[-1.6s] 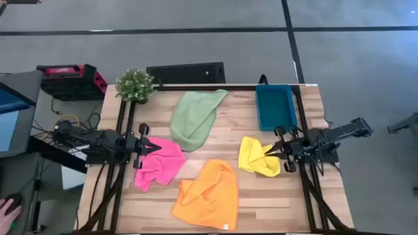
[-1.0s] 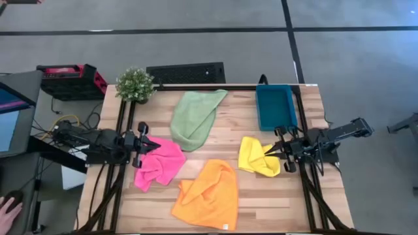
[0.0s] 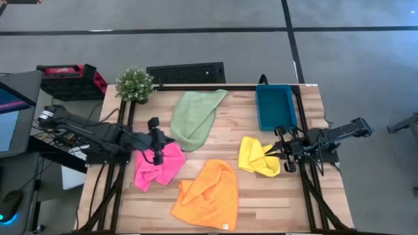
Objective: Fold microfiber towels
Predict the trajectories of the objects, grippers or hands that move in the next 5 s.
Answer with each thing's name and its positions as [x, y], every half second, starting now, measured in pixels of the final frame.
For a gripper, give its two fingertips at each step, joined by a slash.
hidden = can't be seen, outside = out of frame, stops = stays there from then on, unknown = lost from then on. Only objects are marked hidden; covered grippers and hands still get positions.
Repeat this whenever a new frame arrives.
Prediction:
green microfiber towel: [195, 118] [195, 118] [195, 118] [195, 118] [195, 118] [195, 118] [197, 121] [200, 125] stops
robot's left gripper: [176, 141]/[176, 141] [184, 145]/[184, 145] [185, 151]/[185, 155] [184, 144]/[185, 148] [184, 147]/[184, 151] [185, 149]/[185, 149] [193, 145]/[193, 145] [197, 144]/[197, 144] [195, 148]/[195, 148] [195, 152]/[195, 152] [195, 153]/[195, 153]
robot's right gripper: [265, 156]/[264, 153] [266, 155]/[265, 153] [266, 155]/[265, 153] [266, 155]/[265, 153] [266, 155]/[265, 153] [266, 154]/[265, 152] [263, 146]/[263, 143] [258, 142]/[258, 142] [239, 144]/[239, 141] [214, 151]/[213, 144] [202, 150]/[201, 143]

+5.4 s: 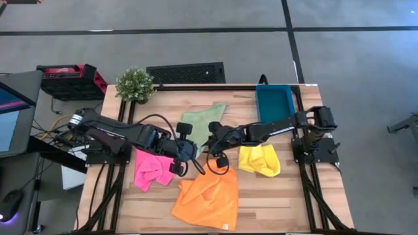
green microfiber towel: [202, 127] [198, 134] [194, 138] [194, 140] [195, 142] [195, 142] [196, 142] [198, 139] [201, 126] [204, 112] [207, 112]
robot's left gripper: [194, 149]/[194, 149] [189, 141]/[189, 141] [189, 131]/[189, 131] [189, 125]/[189, 125] [187, 124]/[187, 124] [187, 124]/[187, 124] [187, 124]/[187, 124] [182, 121]/[182, 121] [176, 117]/[176, 117] [170, 95]/[170, 95] [168, 65]/[168, 65]
robot's right gripper: [203, 152]/[202, 146] [205, 149]/[204, 144] [207, 150]/[206, 145] [211, 152]/[209, 147] [211, 156]/[209, 150] [213, 163]/[211, 158] [212, 160]/[212, 159] [221, 144]/[221, 143] [235, 116]/[235, 116] [245, 93]/[245, 93] [243, 67]/[243, 67]

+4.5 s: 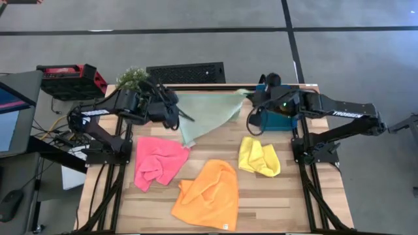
green microfiber towel: [204, 112] [207, 112] [209, 112] [212, 112] [212, 124] [212, 130] [212, 130] [211, 128] [211, 126] stops
robot's left gripper: [170, 95]/[170, 95] [168, 65]/[168, 65] [174, 73]/[174, 73] [174, 107]/[174, 107] [176, 142]/[176, 142] [179, 161]/[179, 161] [180, 151]/[180, 151] [178, 135]/[178, 135] [178, 126]/[178, 126] [178, 121]/[178, 121] [177, 117]/[177, 117]
robot's right gripper: [245, 93]/[245, 93] [243, 67]/[243, 67] [246, 76]/[246, 75] [245, 106]/[245, 106] [246, 138]/[246, 137] [247, 154]/[247, 154] [243, 140]/[243, 140] [238, 123]/[238, 123] [238, 113]/[238, 113] [236, 111]/[236, 110] [235, 111]/[237, 108]

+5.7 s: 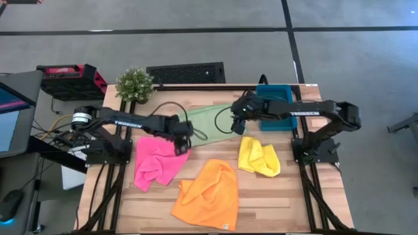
green microfiber towel: [211, 125] [210, 125] [210, 125] [210, 125] [212, 124] [221, 121] [230, 121] [229, 121] stops
robot's left gripper: [183, 136]/[185, 142] [182, 141]/[183, 148] [182, 141]/[182, 146] [183, 144]/[183, 144] [195, 135]/[195, 135] [222, 126]/[222, 126] [234, 119]/[234, 119] [236, 116]/[236, 117] [237, 114]/[236, 120] [221, 132]/[220, 138] [201, 136]/[201, 144]
robot's right gripper: [231, 118]/[234, 110] [230, 130]/[232, 122] [229, 130]/[231, 122] [230, 130]/[231, 123] [235, 129]/[236, 122] [244, 129]/[246, 121] [248, 130]/[250, 122] [248, 131]/[250, 123] [248, 131]/[250, 123] [247, 126]/[250, 118] [240, 121]/[244, 116]

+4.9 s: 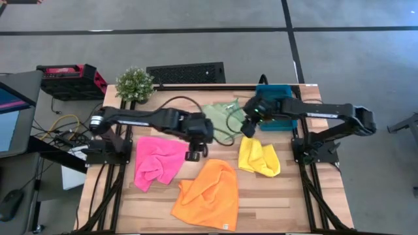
green microfiber towel: [225, 121] [226, 121] [226, 121] [226, 121] [226, 121] [226, 121] [226, 121] [227, 119] [232, 114] [241, 109] [256, 108]
robot's left gripper: [205, 138]/[204, 146] [189, 132]/[189, 140] [181, 129]/[182, 137] stops
robot's right gripper: [241, 122]/[245, 117] [233, 115]/[237, 111] [233, 116]/[237, 111] [234, 114]/[239, 109] [233, 112]/[240, 108] [234, 118]/[241, 113] [233, 117]/[239, 113] [235, 115]/[235, 114] [241, 108]/[242, 108] [250, 103]/[250, 103] [268, 101]/[268, 101]

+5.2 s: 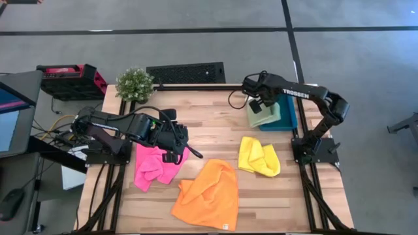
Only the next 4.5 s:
green microfiber towel: [263, 108] [273, 105] [279, 106] stops
robot's left gripper: [180, 131]/[181, 139] [180, 131]/[181, 139] [180, 131]/[181, 139] [180, 131]/[181, 139] [179, 130]/[180, 139] [170, 133]/[173, 141] [160, 149]/[163, 156] [157, 160]/[160, 167] stops
robot's right gripper: [272, 100]/[272, 100] [285, 102]/[285, 102] [287, 101]/[288, 101] [285, 101]/[288, 100] [282, 102]/[290, 98] [272, 101]/[280, 96] [229, 137]/[231, 129] [205, 149]/[205, 139] [192, 149]/[192, 141] [190, 149]/[191, 141]

